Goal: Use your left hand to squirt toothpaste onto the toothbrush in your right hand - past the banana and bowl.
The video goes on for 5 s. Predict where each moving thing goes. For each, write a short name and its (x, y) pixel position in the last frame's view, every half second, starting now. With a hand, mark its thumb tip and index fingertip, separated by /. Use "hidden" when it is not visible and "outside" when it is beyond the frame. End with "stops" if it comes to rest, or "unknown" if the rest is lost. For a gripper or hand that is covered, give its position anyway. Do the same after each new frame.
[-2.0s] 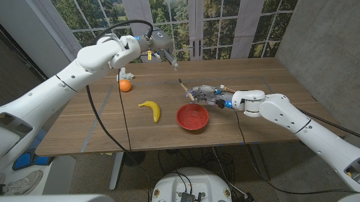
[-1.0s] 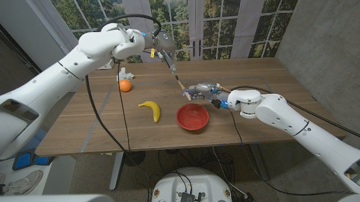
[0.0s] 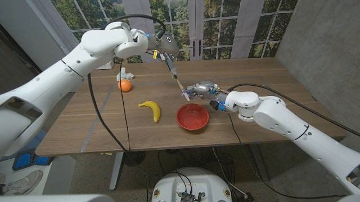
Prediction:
toothpaste tube: (170, 64) (170, 65) (170, 65) (170, 65) (170, 65) (169, 64) (169, 61) (173, 57) (174, 53) (172, 51) (169, 50)
left robot hand: (167, 62)/(173, 59) (167, 62)/(173, 60) (167, 62)/(173, 60) (166, 62)/(173, 60) (166, 62)/(173, 60) (166, 62)/(173, 60) (166, 61)/(173, 58) (168, 58)/(175, 54) (169, 54)/(175, 50) (167, 51)/(172, 47) (164, 49)/(167, 44)
right robot hand: (184, 94)/(182, 91) (184, 94)/(182, 91) (184, 93)/(181, 91) (183, 93)/(181, 91) (183, 92)/(181, 90) (185, 91)/(182, 88) (187, 89)/(184, 86) (188, 89)/(185, 85) (188, 89)/(185, 85) (189, 89)/(187, 85) (191, 89)/(189, 85)

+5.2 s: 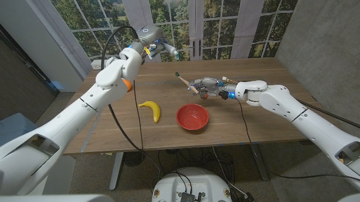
toothpaste tube: (168, 49) (160, 54) (157, 58) (156, 60) (156, 62) (155, 65) (155, 67) (155, 75) (164, 95) stops
wooden toothbrush: (187, 83) (190, 83) (191, 83) (193, 83) (194, 83) (195, 82) (196, 82) (196, 81) (197, 81) (197, 82) (195, 84)
left robot hand: (163, 49)/(165, 43) (158, 52)/(161, 45) (155, 54)/(158, 49) (154, 57)/(157, 52) (154, 59)/(156, 55) (153, 62)/(154, 59) (152, 64)/(153, 62) (151, 69)/(151, 66) (150, 74)/(152, 71) (149, 76)/(150, 73) (146, 72)/(149, 68)
right robot hand: (192, 89)/(190, 85) (194, 88)/(192, 85) (195, 88)/(193, 84) (198, 88)/(195, 85) (199, 88)/(196, 84) (199, 87)/(197, 84) (200, 87)/(198, 84) (201, 86)/(199, 83) (201, 87)/(199, 83) (201, 87)/(199, 84) (199, 90)/(197, 86)

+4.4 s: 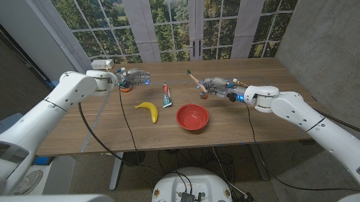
wooden toothbrush: (197, 81) (195, 84) (194, 86) (192, 88) (192, 92) (192, 95) (191, 97) (188, 98) (184, 100) (183, 102) (182, 103)
left robot hand: (149, 76)/(150, 74) (146, 72)/(149, 69) (144, 68)/(148, 64) (140, 65)/(146, 60) (136, 62)/(143, 56) (133, 61)/(140, 53) (130, 59)/(138, 48) (129, 58)/(137, 46) (129, 58)/(136, 45) (128, 57)/(135, 44) (128, 57)/(134, 42)
right robot hand: (201, 87)/(199, 83) (200, 89)/(197, 86) (198, 92)/(196, 88) (196, 94)/(194, 91) (196, 97)/(194, 94) (195, 101)/(193, 98) (192, 102)/(194, 99) (190, 104)/(193, 101) (187, 108)/(190, 104) (186, 111)/(189, 105) (186, 112)/(190, 106)

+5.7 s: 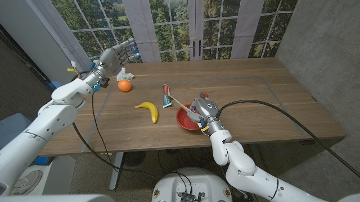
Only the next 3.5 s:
wooden toothbrush: (181, 104) (183, 112) (184, 118) stops
right robot hand: (187, 113)/(191, 107) (184, 111)/(191, 104) (183, 107)/(191, 101) (185, 102)/(191, 95) (189, 92)/(193, 86) (195, 82)/(196, 78) (197, 79)/(197, 73) (199, 77)/(199, 68)

